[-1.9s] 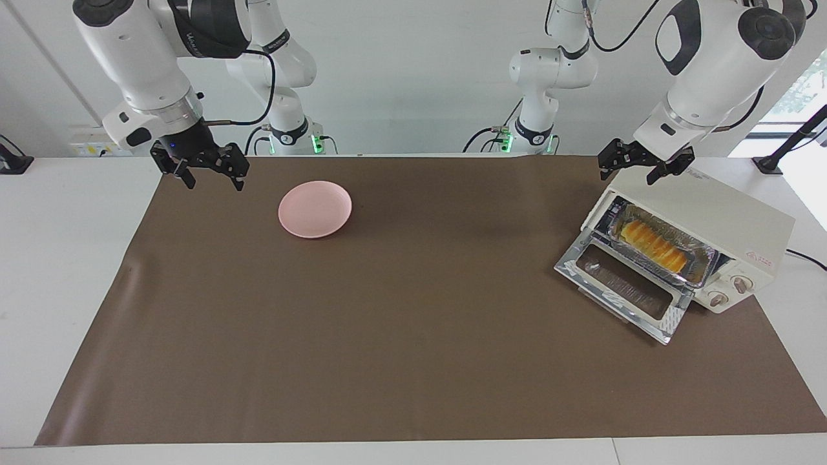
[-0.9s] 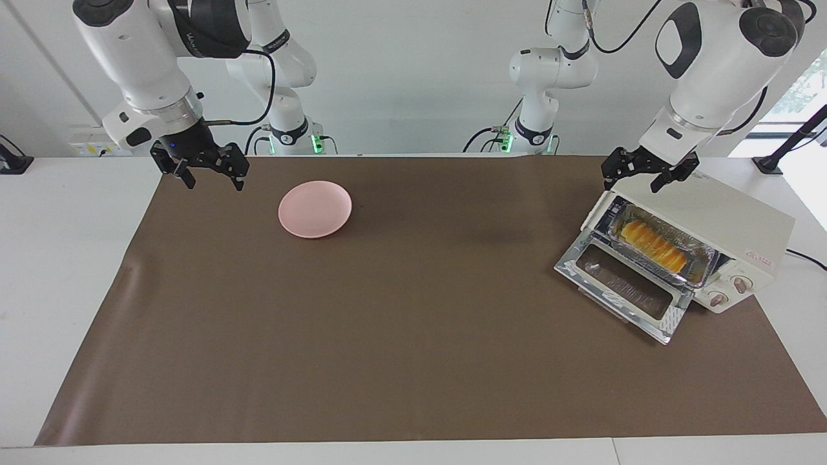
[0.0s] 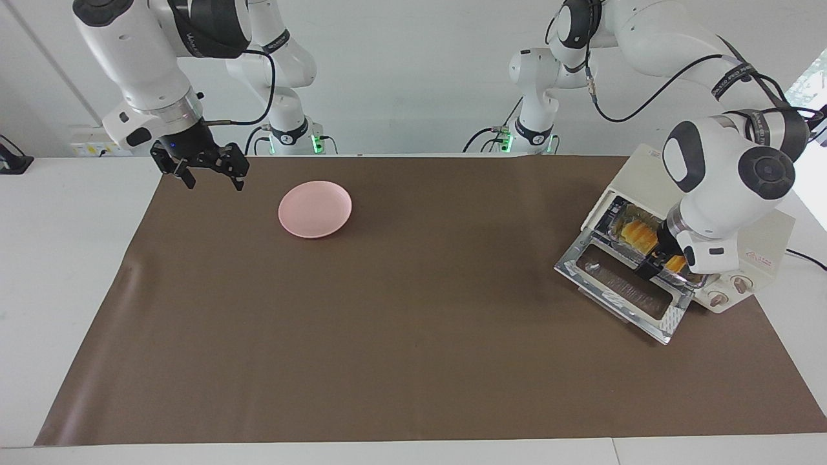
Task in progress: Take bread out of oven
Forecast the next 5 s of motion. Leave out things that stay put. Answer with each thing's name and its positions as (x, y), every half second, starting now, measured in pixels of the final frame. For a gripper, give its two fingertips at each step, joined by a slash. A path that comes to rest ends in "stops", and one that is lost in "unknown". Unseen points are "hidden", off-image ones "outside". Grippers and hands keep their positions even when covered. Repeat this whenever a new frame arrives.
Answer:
foil tray: (656, 245) (656, 245) (656, 245) (656, 245) (653, 249) (640, 259) (558, 255) (474, 249) (450, 243) (436, 242) (423, 243)
ridged golden bread: (653, 245) (653, 245) (653, 245) (653, 245) (647, 250) (632, 260) (548, 257) (462, 252) (438, 246) (425, 246) (415, 244)
robot's left gripper: (641, 273)/(663, 244) (643, 284)/(661, 254) (636, 289)/(652, 259) (632, 289)/(645, 262) (643, 278)/(646, 273) (631, 284)/(632, 283) (530, 291)/(531, 291) (438, 260)/(439, 259) (412, 254)/(413, 253) (403, 253)/(404, 253) (393, 251)/(394, 251)
robot's right gripper: (194, 185)/(239, 187) (194, 185)/(239, 187) (194, 185)/(239, 187) (194, 185)/(239, 187) (194, 185)/(239, 187) (194, 185)/(239, 187) (194, 185)/(239, 187) (194, 185)/(239, 187) (194, 185)/(239, 187) (197, 194)/(241, 196) (200, 207)/(243, 209)

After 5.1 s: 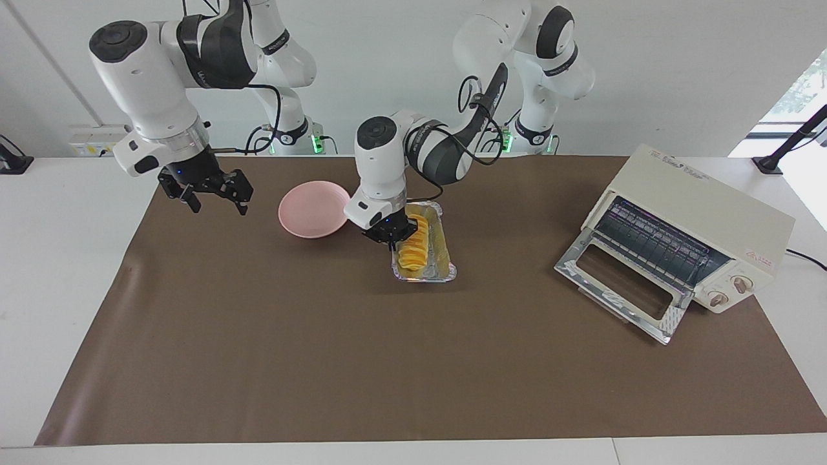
foil tray: (421, 243) (418, 243) (412, 242) (410, 242) (410, 242) (410, 242) (410, 242) (405, 243) (375, 259) (322, 278) (295, 289)
ridged golden bread: (413, 244) (411, 244) (407, 243) (407, 244) (407, 244) (407, 244) (407, 244) (401, 245) (373, 259) (322, 278) (297, 290)
robot's left gripper: (391, 249)/(392, 249) (390, 249)/(390, 249) (383, 249)/(384, 249) (375, 252)/(405, 250) (472, 249)/(513, 246) (605, 199)/(650, 203) (619, 180)/(659, 180) (602, 171)/(641, 169) (608, 167)/(648, 167) (605, 173)/(647, 173) (606, 173)/(647, 173)
robot's right gripper: (200, 209)/(243, 211) (209, 225)/(250, 228) (213, 225)/(253, 228) (214, 226)/(254, 228) (283, 228)/(323, 224) (342, 246)/(378, 242) (361, 252)/(393, 249) (372, 255)/(381, 254) (363, 263)/(364, 263) (281, 289)/(282, 289) (274, 294)/(274, 294)

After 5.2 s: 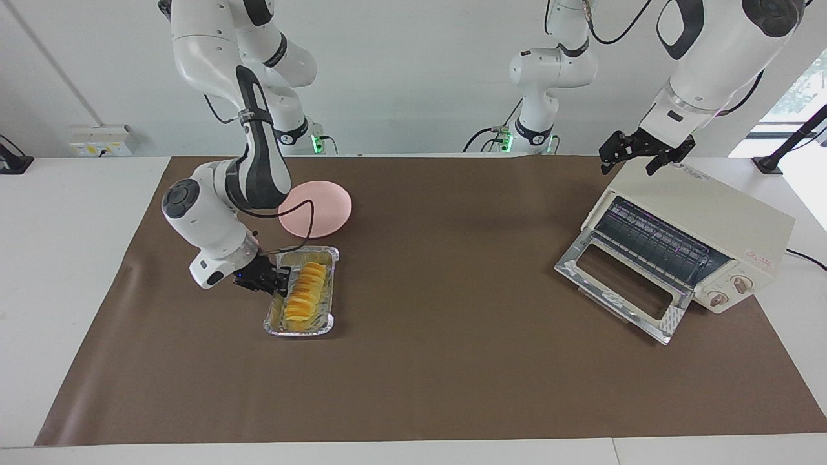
ridged golden bread: (305, 293) (305, 293) (305, 293) (305, 294) (308, 289) (308, 239) (317, 205) (314, 206) stops
robot's right gripper: (277, 295)/(285, 294) (280, 290)/(314, 287) (287, 290)/(321, 290) (295, 293)/(317, 292) (305, 290)/(310, 289) (303, 241)/(308, 240) (315, 198)/(320, 197) (310, 208)/(314, 207) (307, 209)/(312, 209) (287, 209)/(319, 206) (232, 191)/(275, 190)

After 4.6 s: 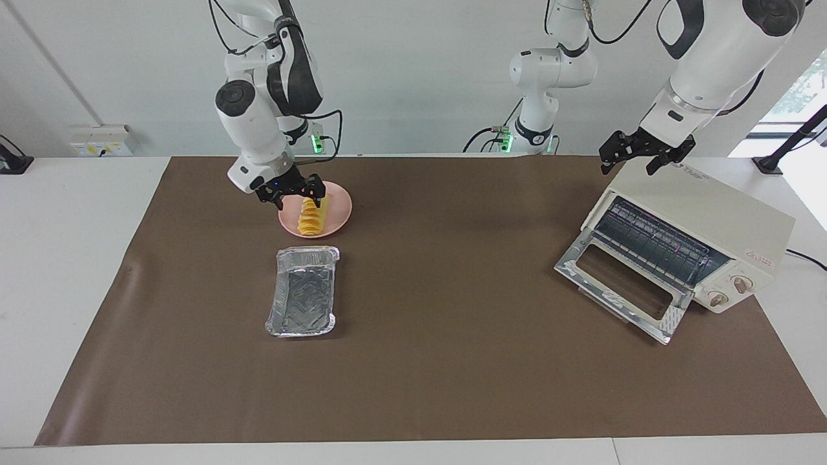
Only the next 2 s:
robot's right gripper: (282, 208)/(316, 205) (226, 187)/(269, 187) (194, 191)/(239, 192) (196, 187)/(241, 188) (199, 180)/(244, 181)

